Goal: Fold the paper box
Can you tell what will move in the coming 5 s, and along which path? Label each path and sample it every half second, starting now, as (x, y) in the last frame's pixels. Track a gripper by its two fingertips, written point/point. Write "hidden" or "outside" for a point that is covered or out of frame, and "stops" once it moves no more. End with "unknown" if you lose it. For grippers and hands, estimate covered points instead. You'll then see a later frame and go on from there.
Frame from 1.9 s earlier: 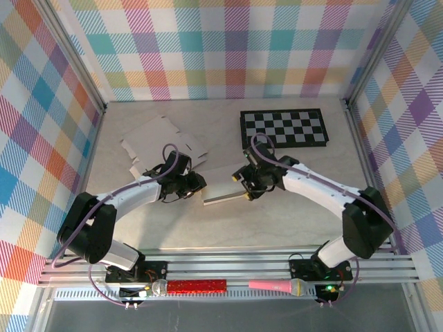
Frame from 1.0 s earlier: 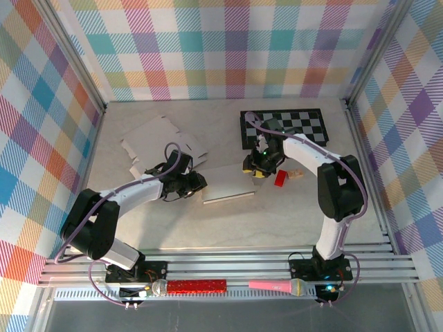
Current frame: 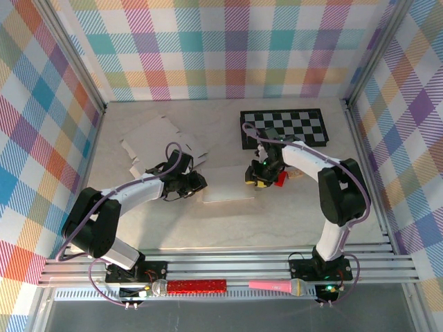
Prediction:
folded white paper box: (227, 184) (226, 185) (225, 186) (225, 186) (225, 186) (224, 186) (223, 185) (221, 184) (221, 183) (221, 182) (219, 177)
robot's left gripper: (201, 188)/(205, 186) (196, 192)/(203, 188) (196, 190)/(203, 187) (199, 191)/(203, 189) (199, 191)/(202, 190) (199, 192)/(202, 191) (200, 191)/(201, 191) (196, 190)/(196, 190) (195, 190)/(195, 190) (195, 190)/(195, 190) (185, 187)/(191, 185)
robot's right gripper: (248, 183)/(255, 185) (248, 186)/(258, 188) (249, 188)/(255, 189) (248, 187)/(255, 189) (245, 184)/(255, 187) (245, 183)/(257, 186) (241, 183)/(254, 187) (237, 179)/(249, 184) (237, 181)/(249, 187) (233, 178)/(241, 184) (232, 173)/(235, 177)

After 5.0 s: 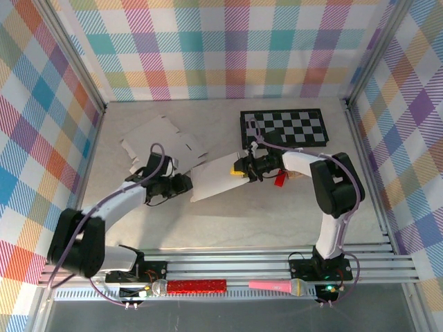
folded white paper box: (219, 177) (221, 183) (227, 189) (231, 190) (230, 192) (225, 195) (221, 194) stops
robot's left gripper: (185, 188)/(191, 186) (195, 181)/(203, 189) (198, 189)/(206, 205) (210, 191)/(215, 206) (217, 190)/(219, 197) (207, 196)/(209, 203) stops
robot's right gripper: (232, 173)/(235, 177) (238, 174)/(240, 180) (245, 182)/(248, 188) (247, 184)/(249, 191) (250, 175)/(256, 190) (262, 159)/(271, 165) (247, 177)/(258, 175) (245, 179)/(254, 174) (246, 177)/(256, 171) (248, 175)/(253, 172) (249, 175)/(252, 173)

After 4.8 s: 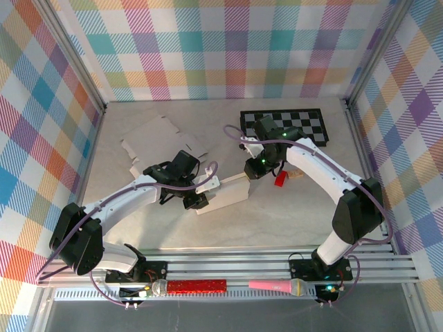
robot's left gripper: (204, 195)/(206, 202) (204, 195)/(206, 201) (204, 195)/(207, 201) (204, 190)/(208, 198) (202, 188)/(208, 197) (198, 180)/(207, 189) (186, 180)/(193, 182) (184, 188)/(191, 189) (187, 186)/(190, 187) (188, 186)/(188, 186) (190, 185)/(190, 185)

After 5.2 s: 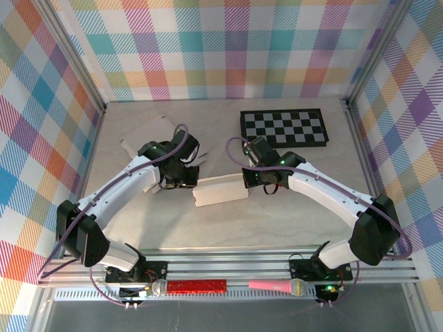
robot's right gripper: (248, 177)/(248, 177) (249, 176)/(249, 176) (249, 177)/(249, 177) (250, 177)/(250, 177) (249, 177)/(250, 177) (248, 179)/(250, 178) (247, 168)/(261, 181) (243, 169)/(248, 182) (245, 174)/(247, 181) stops

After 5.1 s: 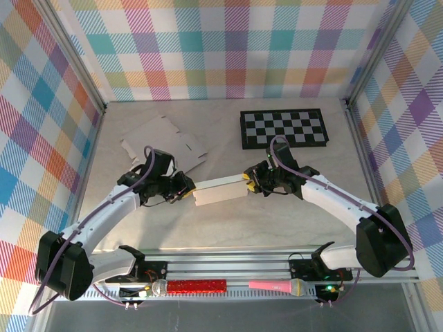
folded white paper box: (221, 190) (221, 189) (221, 188) (219, 188) (219, 188) (220, 190) (227, 205) (230, 216) (242, 214) (283, 201) (298, 187)
small red block: hidden hidden (280, 178) (280, 178) (280, 178) (280, 178) hidden hidden hidden (280, 175) (279, 164)
robot's left gripper: (191, 191)/(193, 189) (192, 190)/(193, 189) (192, 190)/(193, 189) (187, 192)/(192, 188) (186, 189)/(190, 186) (190, 191)/(191, 190) (193, 208)/(194, 208) (192, 215)/(200, 211) (212, 217)/(217, 215) (256, 198)/(259, 197) (274, 182)/(276, 180)
robot's right gripper: (244, 177)/(247, 184) (247, 179)/(252, 187) (248, 172)/(253, 180) (247, 176)/(251, 183) (247, 176)/(250, 183) (249, 178)/(253, 184) (252, 176)/(260, 187) (252, 184)/(261, 194) (251, 177)/(262, 186) (273, 174)/(284, 184) (278, 176)/(289, 187)

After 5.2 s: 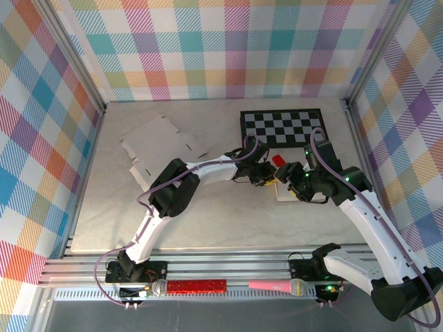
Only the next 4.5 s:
flat white cardboard blank: (163, 152) (163, 152) (174, 159) (184, 166) (194, 172) (203, 178) (202, 174) (201, 170) (202, 159) (204, 136)
robot's left gripper: (273, 181)/(276, 179) (224, 167)/(229, 164) (155, 153)/(158, 150) (192, 181)/(193, 178) (167, 148)/(169, 144) (167, 162)/(169, 158) (167, 163)/(170, 160) (168, 163)/(170, 160) (163, 143)/(170, 137) (162, 157)/(173, 159)
robot's right gripper: (278, 177)/(288, 187) (263, 170)/(273, 180) (233, 171)/(243, 182) (229, 171)/(238, 182) (234, 187)/(242, 199) (228, 187)/(236, 198) (226, 185)/(233, 195) (227, 179)/(229, 183) (221, 155)/(221, 155) (222, 127)/(222, 127)

